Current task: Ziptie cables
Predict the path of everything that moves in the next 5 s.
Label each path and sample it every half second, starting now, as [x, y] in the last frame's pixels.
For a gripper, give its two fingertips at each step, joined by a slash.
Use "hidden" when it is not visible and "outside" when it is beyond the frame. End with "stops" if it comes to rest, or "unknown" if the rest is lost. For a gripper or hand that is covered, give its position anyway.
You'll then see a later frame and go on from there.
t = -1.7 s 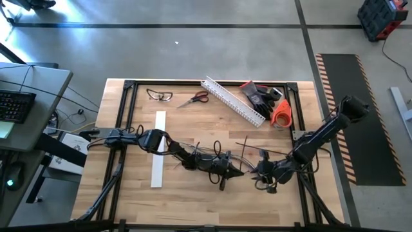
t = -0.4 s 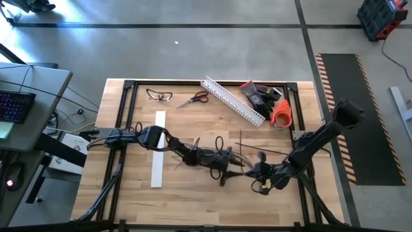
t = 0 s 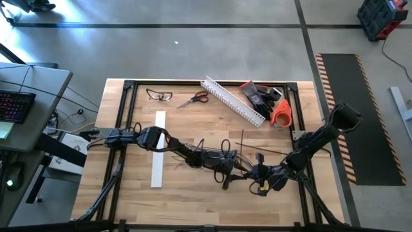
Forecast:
robot's right gripper: [243, 176]/[243, 176] [244, 176]/[244, 176] [245, 177]/[245, 177] [245, 180]/[245, 178] [246, 180]/[246, 180] [245, 181]/[245, 181] [246, 180]/[246, 179] [256, 180]/[256, 174] [251, 178]/[251, 178] [248, 179]/[248, 179] [247, 177]/[247, 177]

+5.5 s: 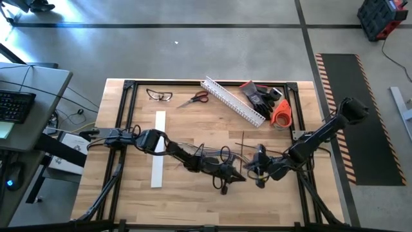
black zip tie: [242, 153] [243, 153] [243, 153] [241, 153] [239, 156] [237, 159] [238, 163] [240, 161] [244, 159] stops
robot's left gripper: [246, 180]/[246, 180] [242, 179]/[242, 179] [242, 180]/[242, 180] [242, 179]/[242, 179] [242, 178]/[242, 178] [242, 178]/[242, 178] [243, 179]/[243, 179] [237, 168]/[237, 168] [239, 174]/[239, 174] stops
robot's right gripper: [242, 167]/[242, 167] [245, 143]/[249, 138] [244, 139]/[248, 136] [241, 135]/[241, 135] [237, 134]/[237, 134] [236, 146]/[236, 146] [239, 156]/[239, 156] [239, 159]/[239, 159] [238, 160]/[238, 160] [249, 150]/[250, 149] [247, 149]/[252, 144]

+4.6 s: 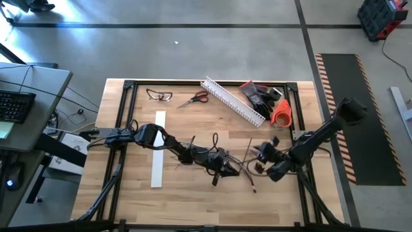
black zip tie: [245, 157] [245, 158] [244, 160] [242, 165] [238, 166] [236, 167] [235, 167] [234, 168] [234, 168] [237, 172] [237, 173]
robot's left gripper: [239, 175]/[239, 175] [239, 175]/[239, 175] [239, 175]/[239, 175] [239, 175]/[239, 175] [239, 176]/[239, 176] [239, 176]/[239, 176] [238, 177]/[238, 177] [238, 175]/[238, 175] [238, 177]/[238, 177] [237, 181]/[237, 181] [236, 183]/[236, 183]
robot's right gripper: [251, 150]/[253, 148] [247, 148]/[252, 144] [245, 149]/[245, 149] [241, 155]/[241, 155] [238, 162]/[238, 162] [238, 163]/[238, 163] [235, 165]/[235, 165] [232, 167]/[232, 167] [232, 169]/[232, 169] [244, 184]/[244, 173] [239, 185]/[243, 177]

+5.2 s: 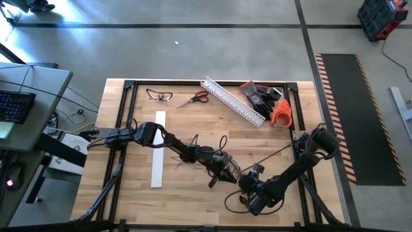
black zip tie: [237, 172] [236, 162] [235, 157] [236, 158] [239, 158] [243, 157] [245, 157] [241, 160] stops
robot's left gripper: [236, 184]/[236, 184] [235, 178]/[235, 178] [238, 168]/[238, 168] [240, 165]/[240, 165] [245, 168]/[245, 168] [246, 166]/[246, 166] [246, 168]/[246, 168] stops
robot's right gripper: [242, 181]/[244, 176] [242, 156]/[242, 156] [246, 152]/[246, 149] [248, 172]/[249, 161] [243, 181]/[245, 174] [241, 175]/[243, 170] [239, 169]/[241, 165] [244, 170]/[244, 169] [245, 175]/[248, 171] [241, 173]/[246, 166] [244, 170]/[244, 170]

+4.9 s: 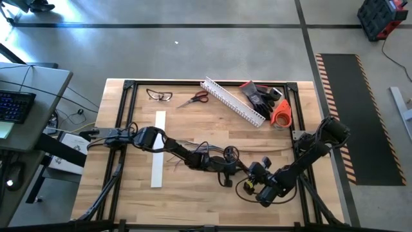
robot's left gripper: [245, 168]/[245, 169] [241, 168]/[239, 178] [240, 172]/[239, 181] [243, 172]/[240, 177] [242, 172]/[240, 176] [240, 175]/[240, 176] [241, 175]/[238, 178] [240, 177]/[239, 177] [241, 165]/[241, 165] stops
robot's right gripper: [244, 170]/[244, 170] [244, 170]/[244, 170] [244, 170]/[244, 170] [242, 172]/[242, 172] [239, 177]/[239, 177] [239, 178]/[239, 178] [238, 178]/[238, 178] [238, 178]/[238, 178] [242, 189]/[242, 189] [239, 183]/[240, 180] [239, 173]/[240, 166]

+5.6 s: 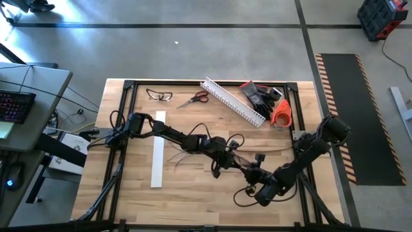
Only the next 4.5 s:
robot's left gripper: [240, 167]/[240, 167] [241, 163]/[241, 163] [241, 165]/[241, 165] [241, 166]/[241, 166] [240, 166]/[240, 166] [241, 166]/[241, 166] [241, 161]/[239, 164] [241, 166]/[236, 170] [229, 149]/[225, 153] [215, 147]/[211, 154]
robot's right gripper: [240, 168]/[241, 165] [243, 176]/[243, 176] [243, 176]/[244, 174] [239, 169]/[241, 165] [243, 172]/[244, 168] [241, 167]/[242, 162] [241, 168]/[241, 168] [238, 172]/[238, 172] stops

